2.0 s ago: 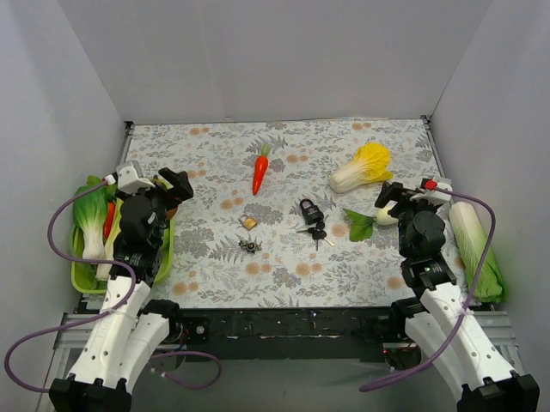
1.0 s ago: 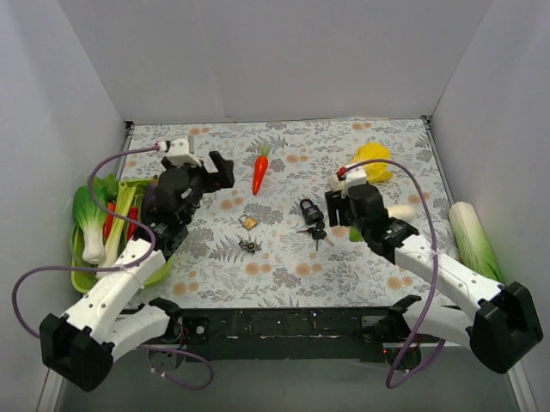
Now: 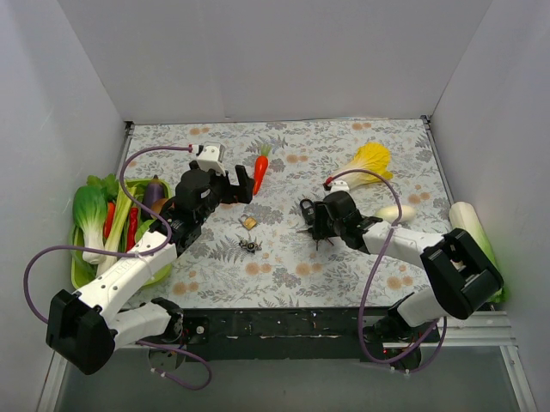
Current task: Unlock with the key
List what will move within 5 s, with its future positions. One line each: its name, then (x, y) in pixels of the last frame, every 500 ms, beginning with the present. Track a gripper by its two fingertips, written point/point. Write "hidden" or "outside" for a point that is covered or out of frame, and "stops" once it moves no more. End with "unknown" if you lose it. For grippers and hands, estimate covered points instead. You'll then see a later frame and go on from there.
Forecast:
bunch of black-headed keys: (316, 233) (325, 242) (325, 242) (325, 242) (325, 242) (328, 242) (328, 242) (315, 239) (293, 229) (287, 228) (287, 228)
robot's left gripper: (223, 176)/(254, 179) (225, 178)/(255, 183) (268, 214)/(293, 226) (270, 204)/(292, 212) (260, 196)/(283, 208) (255, 196)/(278, 208) (255, 196)/(278, 208) (264, 197)/(284, 211) (275, 194)/(283, 207) (283, 203)/(286, 214) (289, 207)/(290, 208)
robot's right gripper: (314, 226)/(329, 225) (331, 235)/(340, 235) (332, 235)/(346, 235) (314, 236)/(330, 228) (319, 240)/(332, 231) (322, 239)/(331, 230) (325, 231)/(325, 231) (310, 231)/(310, 231) (291, 218)/(291, 218) (286, 216)/(286, 216) (286, 219)/(286, 219)

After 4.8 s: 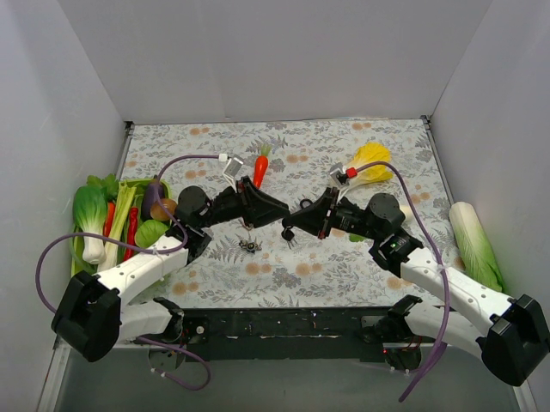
bunch of black-headed keys: (288, 228) (285, 227) (283, 228) (285, 233) (287, 238) (285, 238) (285, 236) (296, 229) (323, 213) (350, 210) (355, 213)
robot's left gripper: (288, 206)/(290, 210) (289, 208)/(289, 208) (290, 205)/(291, 206) (292, 213)/(293, 214) (292, 218)/(293, 219) (291, 218)/(292, 219) (291, 218)/(291, 219) (285, 208)/(293, 221) (271, 214)/(287, 219) (284, 224)/(308, 221) (289, 224)/(317, 219)
robot's right gripper: (286, 217)/(286, 217) (287, 220)/(287, 220) (287, 230)/(294, 216) (285, 237)/(292, 224) (284, 233)/(287, 224) (284, 233)/(284, 229) (283, 234)/(283, 233) (287, 234)/(287, 234) (325, 200)/(325, 200) (352, 204)/(352, 203) (356, 207)/(356, 207)

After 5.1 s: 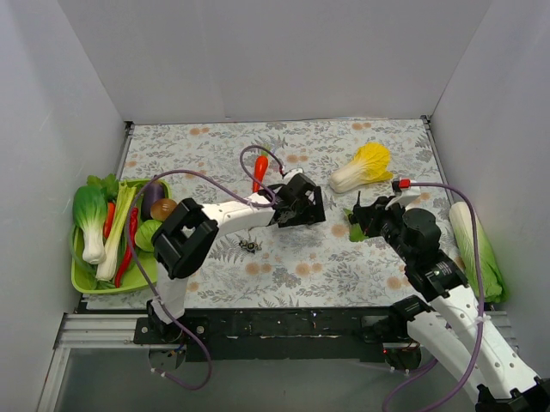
black padlock: (311, 212) (311, 212) (311, 211) (312, 211) (312, 211) (312, 210) (311, 210) (308, 209) (293, 204) (285, 198) (281, 190)
bunch of black-headed keys: (355, 214) (354, 215) (351, 218) (351, 221) (350, 222) (350, 223) (350, 223) (349, 223) (332, 231) (301, 240) (284, 232)
robot's left gripper: (294, 222)/(322, 218) (297, 219)/(322, 216) (301, 214)/(323, 214) (305, 210)/(327, 212) (301, 208)/(324, 214) (300, 208)/(321, 215) (300, 212)/(319, 217) (302, 213)/(319, 216) (285, 215)/(300, 209) (282, 203)/(293, 194) (280, 197)/(291, 189)
robot's right gripper: (355, 208)/(355, 208) (356, 210)/(356, 210) (353, 214)/(353, 214) (352, 214)/(353, 214) (351, 216)/(352, 216) (351, 217)/(351, 217) (351, 218)/(351, 218) (351, 218)/(351, 218) (338, 222)/(338, 222) (296, 237)/(296, 237) (280, 225)/(280, 225)

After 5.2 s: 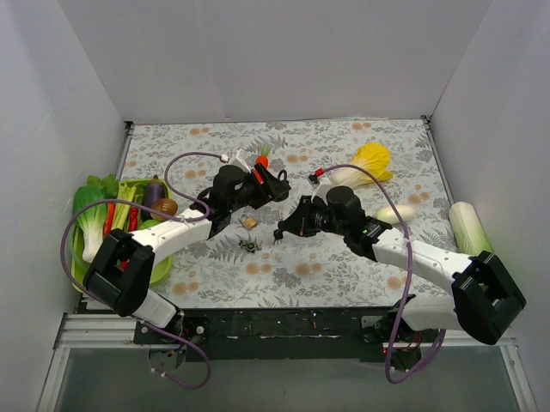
bunch of black-headed keys: (278, 230) (284, 223) (284, 223) (285, 222) (285, 223) (285, 223) (286, 222) (286, 221) (286, 219) stops
robot's right gripper: (280, 225)/(280, 225) (282, 220)/(282, 220) (284, 219)/(284, 219) (285, 218)/(285, 218) (286, 218)/(286, 218) (286, 218)/(286, 218) (286, 217)/(286, 217) (286, 214)/(287, 214) (287, 213)/(287, 213) stops

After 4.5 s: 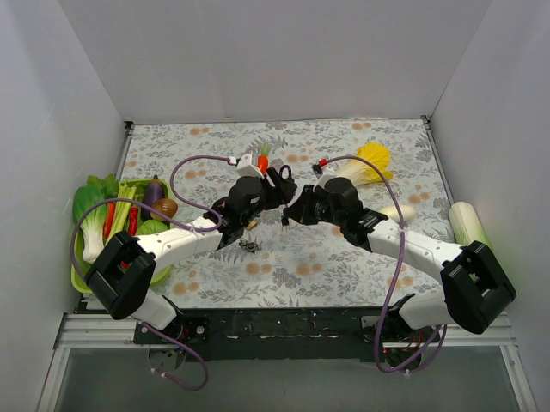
black padlock: (286, 185) (288, 184) (289, 183) (289, 181) (291, 180) (296, 181) (297, 182) (302, 184) (304, 184) (301, 182) (299, 183)
bunch of black-headed keys: (285, 216) (287, 215) (288, 214) (287, 211) (289, 209) (296, 205) (297, 206) (302, 208) stops
robot's left gripper: (281, 190)/(296, 186) (282, 189)/(297, 185) (284, 189)/(299, 185) (284, 186)/(299, 182) (287, 184)/(302, 181) (293, 186)/(307, 183) (293, 186)/(308, 183) (299, 189)/(313, 187) (301, 189)/(315, 187) (300, 186)/(314, 186) (302, 179)/(314, 181)
robot's right gripper: (286, 210)/(286, 210) (287, 209)/(287, 209) (289, 209)/(289, 209) (287, 205)/(287, 205) (291, 203)/(291, 203) (297, 198)/(298, 198) (298, 197)/(298, 197) (303, 199)/(303, 199) (305, 199)/(305, 199) (302, 197)/(302, 197) (302, 192)/(302, 192)

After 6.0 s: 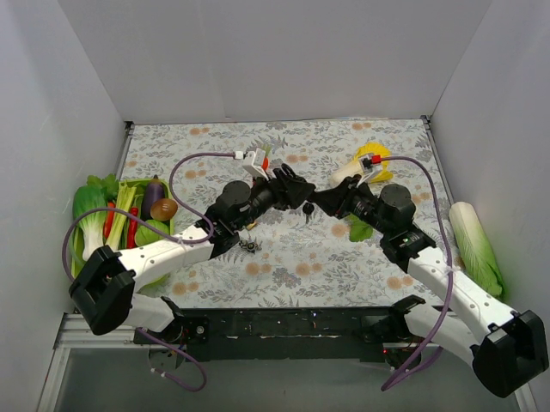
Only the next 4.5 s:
black padlock: (296, 186) (295, 200) (296, 224) (295, 234) (294, 233) (292, 223) (290, 217) (292, 225) (292, 224) (290, 213)
bunch of black-headed keys: (308, 205) (302, 218) (295, 245) (295, 259) (289, 256) (288, 240) (290, 240) (295, 250) (291, 251) (286, 241)
robot's left gripper: (302, 185)/(314, 186) (297, 201)/(310, 205) (305, 228)/(309, 240) (304, 241)/(300, 254) (304, 239)/(301, 252) (296, 220)/(303, 231) (292, 216)/(301, 227) (299, 224)/(299, 239) (299, 226)/(298, 241) (293, 214)/(299, 227)
robot's right gripper: (311, 193)/(316, 192) (325, 170)/(337, 165) (308, 185)/(318, 173) (302, 212)/(301, 196) (294, 221)/(292, 206) (283, 204)/(290, 196) (284, 206)/(289, 202) (287, 212)/(288, 209) (289, 216)/(293, 204) (312, 198)/(324, 188)

